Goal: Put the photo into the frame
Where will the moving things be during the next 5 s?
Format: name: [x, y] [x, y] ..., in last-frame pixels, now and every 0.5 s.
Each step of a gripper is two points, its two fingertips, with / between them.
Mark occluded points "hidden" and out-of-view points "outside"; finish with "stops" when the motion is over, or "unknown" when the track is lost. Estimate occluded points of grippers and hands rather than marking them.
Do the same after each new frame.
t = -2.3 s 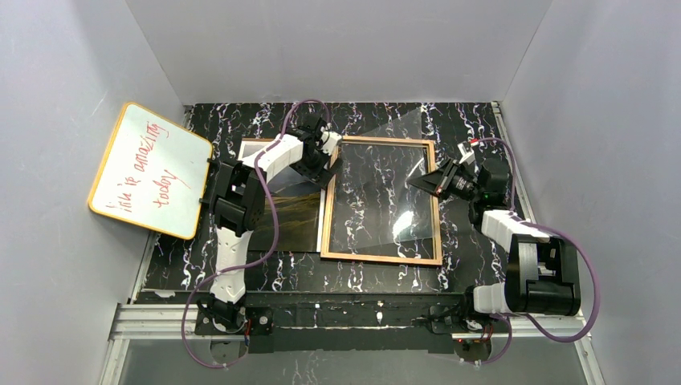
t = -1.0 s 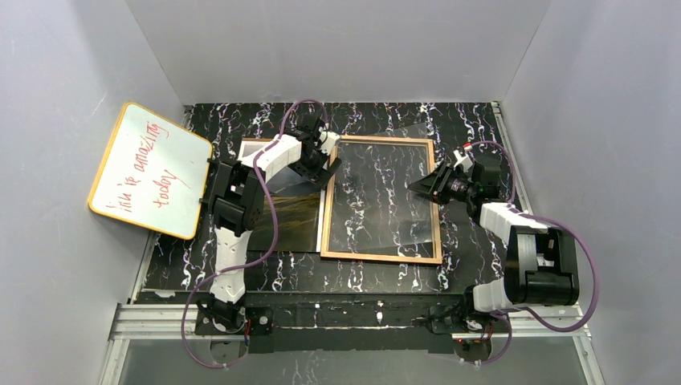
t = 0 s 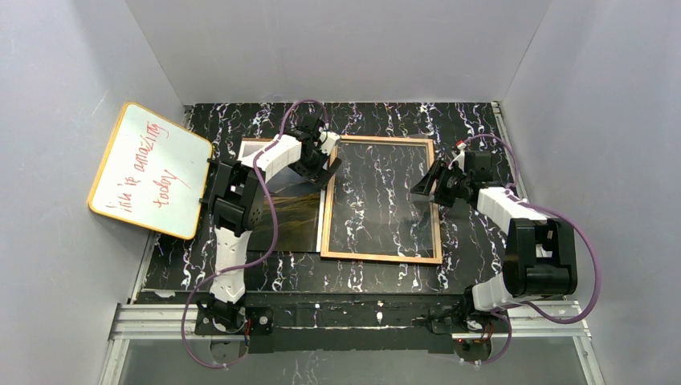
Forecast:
wooden picture frame: [382, 197] [382, 197] [382, 197] [382, 197] [382, 197] [382, 197] [385, 197] [390, 198] [390, 198] [390, 198] [398, 198]
clear plastic pane: [383, 195] [382, 196] [382, 197] [382, 197] [382, 197] [382, 197] [385, 197] [390, 198] [390, 198] [390, 198] [398, 198]
robot's left gripper: [306, 177]/[327, 189] [306, 177]/[327, 189] [306, 177]/[327, 189] [306, 177]/[327, 189] [307, 177]/[327, 189] [307, 177]/[327, 190] [310, 178]/[330, 191] [316, 172]/[337, 185] [259, 146]/[283, 156] [233, 172]/[257, 184] [235, 177]/[259, 188]
robot's right gripper: [412, 189]/[426, 198] [416, 190]/[431, 199] [417, 189]/[434, 197] [419, 187]/[436, 195] [419, 202]/[428, 206] [422, 213]/[432, 217] [420, 201]/[433, 207] [408, 179]/[423, 187] [324, 167]/[343, 172] [308, 185]/[328, 189] [321, 187]/[340, 190]

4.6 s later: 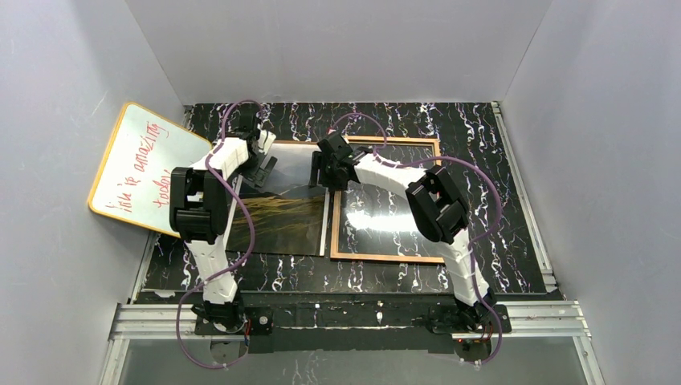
robot's left gripper: [233, 174]/[257, 185] [238, 177]/[261, 189] [250, 179]/[273, 190] [252, 179]/[275, 191] [256, 179]/[279, 191] [233, 165]/[257, 178] [230, 189]/[252, 203] stops
robot's right gripper: [311, 185]/[330, 188] [320, 187]/[339, 190] [317, 189]/[329, 193] [313, 192]/[323, 195] [300, 184]/[313, 188] [310, 219]/[325, 224] [310, 231]/[323, 234] [308, 234]/[315, 236] [302, 230]/[309, 232] [308, 237]/[315, 240] [313, 241]/[317, 244]

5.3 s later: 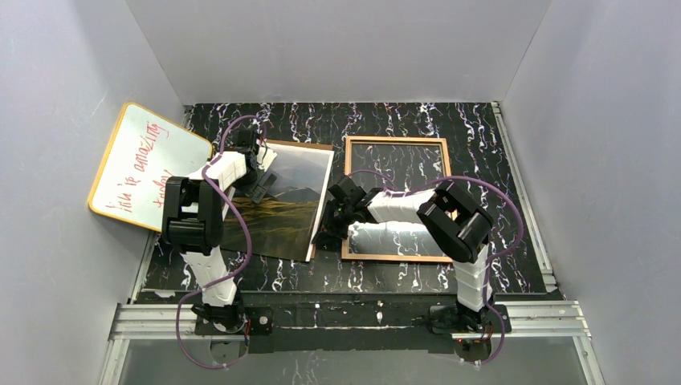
landscape photo: [277, 200] [277, 200] [277, 200] [277, 200] [277, 200] [277, 200] [277, 199] [277, 192] [396, 74] [417, 125] [388, 177]
robot's left gripper: [234, 190]/[256, 203] [235, 190]/[257, 203] [235, 190]/[257, 203] [235, 190]/[257, 203] [235, 190]/[257, 203] [235, 190]/[257, 203] [237, 190]/[259, 203] [238, 179]/[263, 191] [233, 163]/[260, 173] [236, 166]/[262, 176] [238, 174]/[264, 183]
robot's right gripper: [313, 242]/[317, 244] [307, 239]/[316, 244] [308, 247]/[317, 252] [308, 250]/[316, 254] [306, 251]/[313, 255] [304, 248]/[310, 251] [304, 241]/[308, 243] [309, 228]/[309, 228] [393, 136]/[393, 136] [395, 172]/[395, 172] [368, 207]/[368, 207]

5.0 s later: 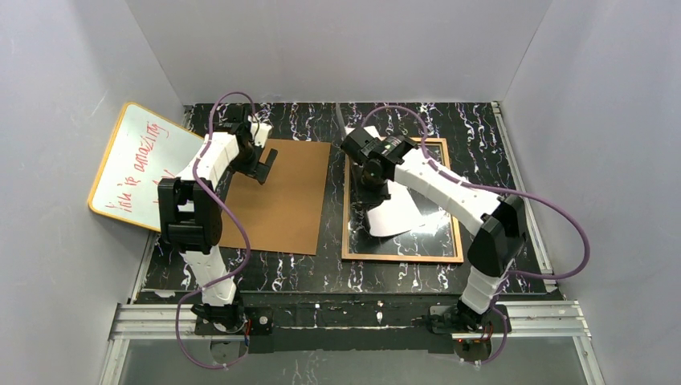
landscape photo: [385, 181] [398, 197] [403, 198] [407, 198] [410, 198] [411, 198] [409, 198] [405, 198] stops
robot's left gripper: [238, 174]/[264, 183] [240, 179]/[265, 187] [240, 179]/[266, 187] [241, 180]/[266, 188] [241, 180]/[266, 188] [241, 180]/[267, 188] [241, 180]/[266, 188] [241, 180]/[266, 188] [241, 180]/[266, 188] [207, 152]/[234, 161] [198, 163]/[222, 175]
robot's right gripper: [365, 210]/[365, 210] [370, 232]/[370, 232] [365, 226]/[365, 226] [372, 222]/[372, 222] [375, 224]/[375, 224] [378, 229]/[378, 229] [377, 229]/[385, 230] [365, 223]/[390, 227] [351, 218]/[379, 224] [314, 191]/[339, 201] [312, 196]/[336, 207]

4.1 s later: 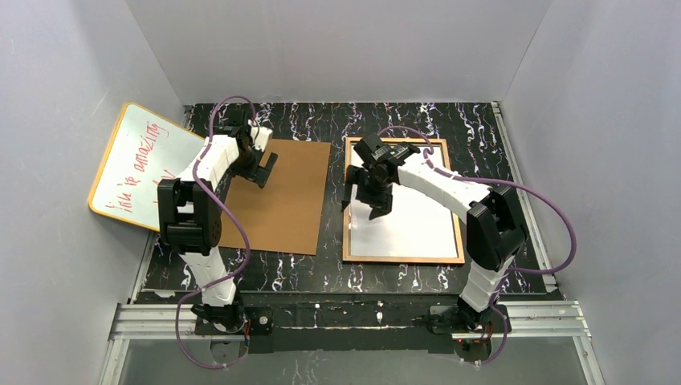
brown backing board: [278, 195] [280, 195] [283, 196] [285, 197] [285, 197] [287, 194] [294, 191] [303, 190] [308, 165] [304, 154] [293, 156]
robot's left gripper: [238, 178]/[263, 187] [196, 156]/[223, 166] [201, 165]/[225, 177] [219, 170]/[241, 183] [238, 181]/[246, 185] [244, 187]/[245, 187] [271, 198]/[271, 199] [267, 175]/[284, 188] [266, 154]/[279, 188] [270, 170]/[277, 202] [269, 179]/[270, 183]
robot's right gripper: [342, 210]/[369, 218] [311, 195]/[335, 205] [314, 199]/[338, 209] [316, 198]/[339, 210] [315, 197]/[337, 210] [305, 181]/[324, 196] [314, 183]/[330, 199] [327, 181]/[327, 181] [339, 145]/[339, 145] [320, 150]/[320, 150] [310, 147]/[311, 152]

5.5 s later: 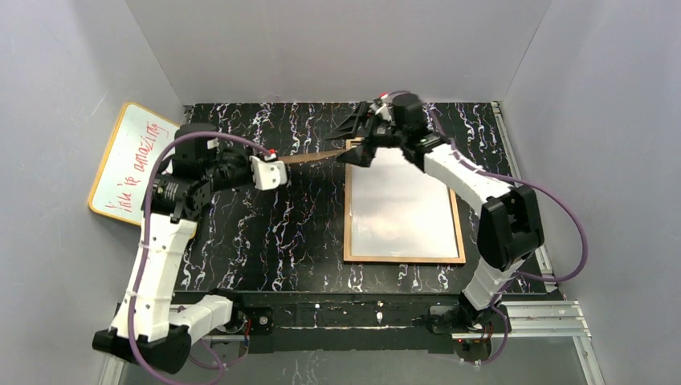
wooden picture frame: [400, 198] [400, 198] [400, 198] [400, 198] [400, 198] [400, 198] [400, 198] [400, 198] [400, 198] [394, 199] [367, 204]
landscape photo: [400, 199] [400, 199] [400, 199] [400, 199] [400, 199] [400, 199] [400, 199] [400, 199] [400, 199] [394, 200] [367, 205]
brown backing board: [297, 160] [300, 169] [298, 174] [297, 167] [317, 142] [376, 157] [406, 183] [412, 197] [410, 201] [407, 202] [394, 210]
robot's left gripper: [274, 164]/[274, 164] [280, 169]/[280, 169] [280, 172]/[280, 172] [277, 135]/[286, 170] [230, 67]/[269, 87] [264, 120]/[293, 127] [324, 172]/[346, 178] [341, 183]/[351, 186] [346, 185]/[355, 187] [344, 183]/[349, 184] [316, 182]/[319, 183]
robot's right gripper: [327, 136]/[337, 158] [362, 165]/[369, 139] [333, 192]/[334, 164] [326, 166]/[326, 165] [351, 135]/[351, 135] [424, 128]/[424, 128] [446, 156]/[447, 156] [449, 172]/[450, 172] [446, 177]/[446, 177] [444, 177]/[444, 178] [429, 182]/[430, 182]

